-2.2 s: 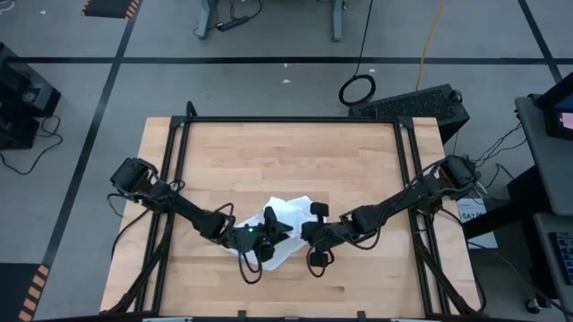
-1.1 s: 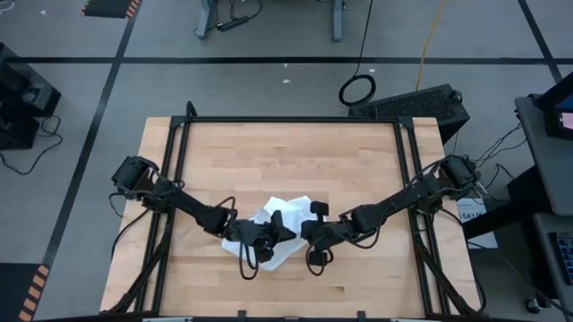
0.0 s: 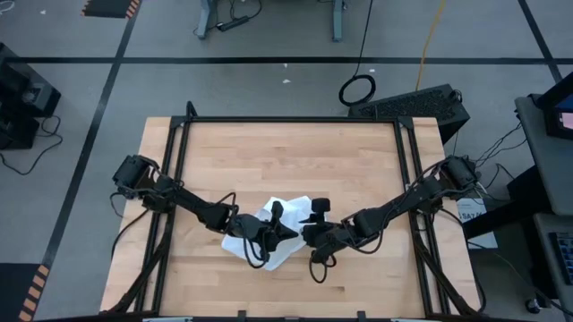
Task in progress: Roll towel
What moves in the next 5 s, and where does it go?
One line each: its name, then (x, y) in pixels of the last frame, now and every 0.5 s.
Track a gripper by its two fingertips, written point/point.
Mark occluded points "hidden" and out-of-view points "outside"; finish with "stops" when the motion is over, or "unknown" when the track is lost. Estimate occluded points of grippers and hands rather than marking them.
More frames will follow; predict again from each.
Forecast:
robot's left gripper: (298, 234)/(298, 234) (299, 226)/(299, 226) (294, 235)/(293, 243) (293, 230)/(292, 248) (297, 220)/(299, 238) (295, 212)/(299, 233) (300, 217)/(302, 238) (297, 218)/(298, 220) (299, 226)/(299, 227) (299, 221)/(299, 221) (298, 220)/(298, 220)
robot's right gripper: (300, 230)/(300, 222) (300, 228)/(300, 227) (301, 227)/(301, 226) (302, 224)/(302, 224) (302, 223)/(302, 223) (303, 220)/(303, 220) (303, 219)/(303, 219) (303, 218)/(303, 218) (307, 233)/(308, 226) (305, 239)/(306, 231) (303, 231)/(305, 222)

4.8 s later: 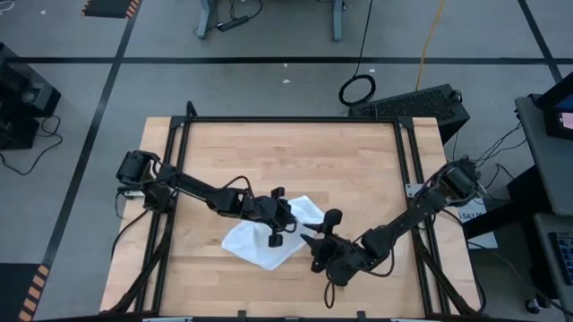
robot's right gripper: (301, 233)/(304, 224) (302, 226)/(304, 219) (303, 223)/(303, 222) (303, 221)/(303, 221) (302, 223)/(302, 223) (302, 223)/(302, 223) (307, 237)/(309, 230) (316, 245)/(318, 239) (303, 247)/(305, 238) (297, 235)/(298, 229) (301, 234)/(302, 229)

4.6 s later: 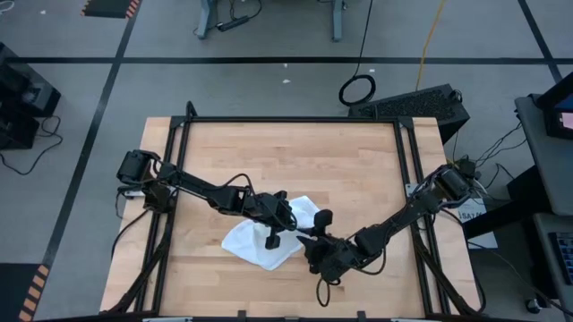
robot's left gripper: (298, 227)/(298, 227) (296, 227)/(296, 227) (298, 226)/(298, 227) (298, 227)/(298, 228) (297, 231)/(297, 232) (297, 228)/(296, 234) (295, 229)/(294, 235) (295, 229)/(294, 235) (295, 227)/(294, 233) (295, 226)/(294, 235) (290, 224)/(288, 234)
robot's right gripper: (298, 235)/(298, 229) (303, 240)/(303, 234) (303, 230)/(304, 224) (301, 227)/(302, 223) (302, 227)/(302, 227) (305, 227)/(305, 227) (306, 227)/(306, 227) (308, 226)/(308, 226) stops

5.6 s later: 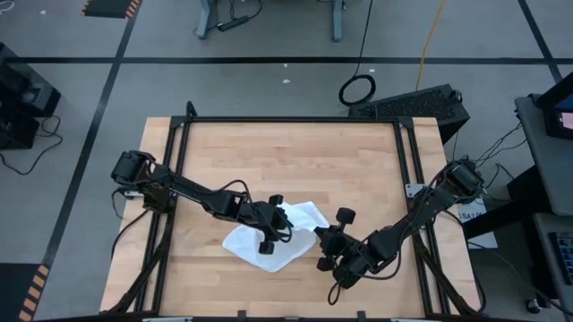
robot's left gripper: (293, 227)/(292, 236) (298, 225)/(297, 237) (303, 219)/(303, 236) (303, 216)/(304, 227) (304, 227)/(304, 227) (303, 228)/(303, 228) (303, 225)/(302, 230) (303, 222)/(303, 231) (303, 219)/(303, 228) (302, 225)/(302, 229) (300, 225)/(300, 225)

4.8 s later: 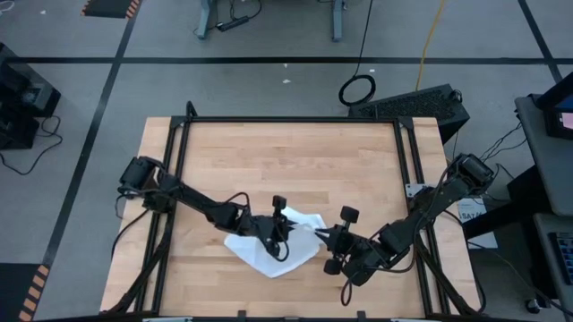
robot's left gripper: (299, 224)/(299, 224) (298, 220)/(298, 220) (291, 215)/(291, 215) (289, 215)/(289, 215) (288, 221)/(288, 221) (289, 209)/(289, 209) stops
robot's right gripper: (316, 232)/(316, 230) (317, 240)/(320, 231) (308, 245)/(310, 235) (304, 232)/(305, 226) (312, 219)/(312, 218) (304, 241)/(307, 235) (298, 225)/(304, 216) (295, 222)/(296, 222) (305, 231)/(308, 225) (302, 221)/(306, 214) (302, 214)/(306, 208)

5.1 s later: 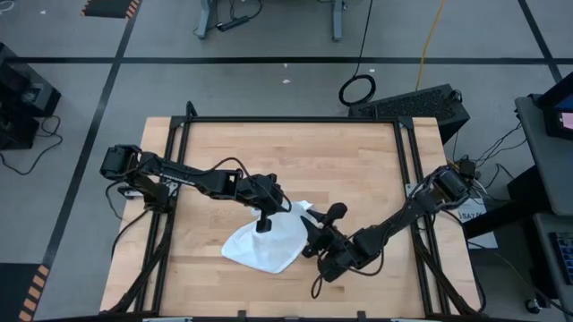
robot's right gripper: (302, 216)/(306, 210) (308, 219)/(312, 213) (309, 219)/(313, 213) (304, 215)/(308, 209) (300, 214)/(300, 214) (300, 212)/(300, 212) (301, 211)/(301, 211) (300, 214)/(301, 214) (307, 230)/(309, 225) (304, 230)/(306, 224) (299, 230)/(300, 221)

